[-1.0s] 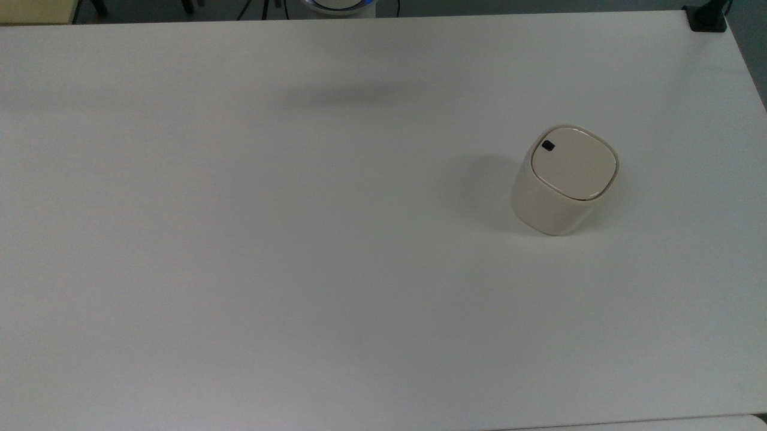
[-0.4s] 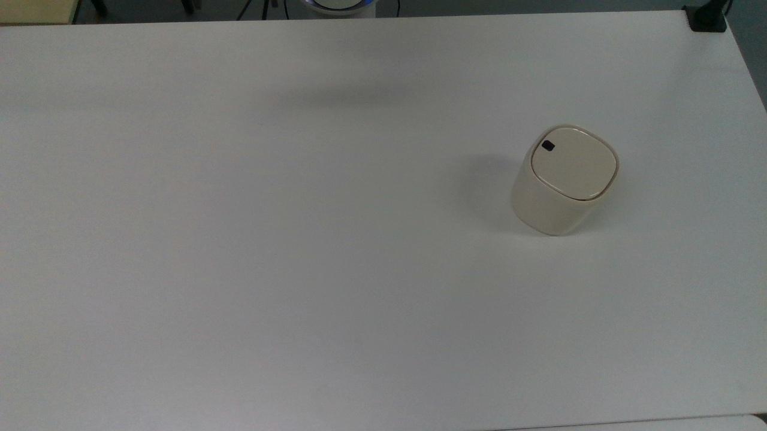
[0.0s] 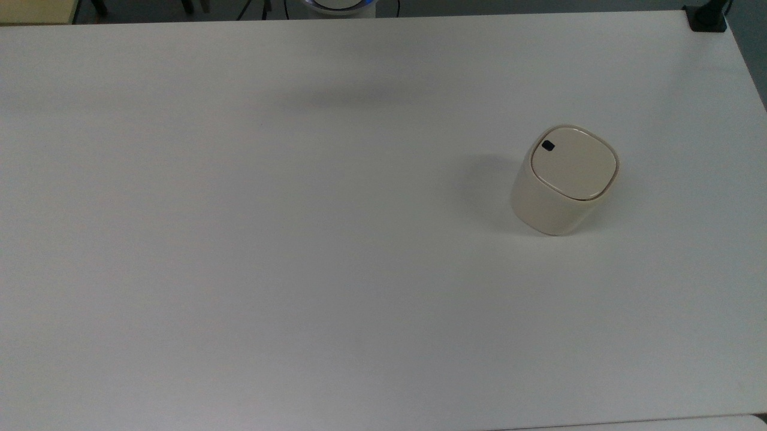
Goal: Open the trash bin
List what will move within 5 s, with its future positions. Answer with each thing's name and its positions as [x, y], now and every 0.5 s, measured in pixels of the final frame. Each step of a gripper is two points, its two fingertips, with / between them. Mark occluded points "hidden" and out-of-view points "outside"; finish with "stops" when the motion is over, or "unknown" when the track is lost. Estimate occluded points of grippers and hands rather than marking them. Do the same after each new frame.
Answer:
gripper: [212, 10]/[267, 9] [241, 16]/[247, 16] [296, 35]/[296, 35] [441, 77]/[442, 77] [541, 119]/[541, 119] [564, 146]/[564, 145] [561, 152]/[561, 152] [542, 127]/[543, 127] [417, 87]/[418, 87] [317, 58]/[320, 58] [280, 36]/[293, 35]

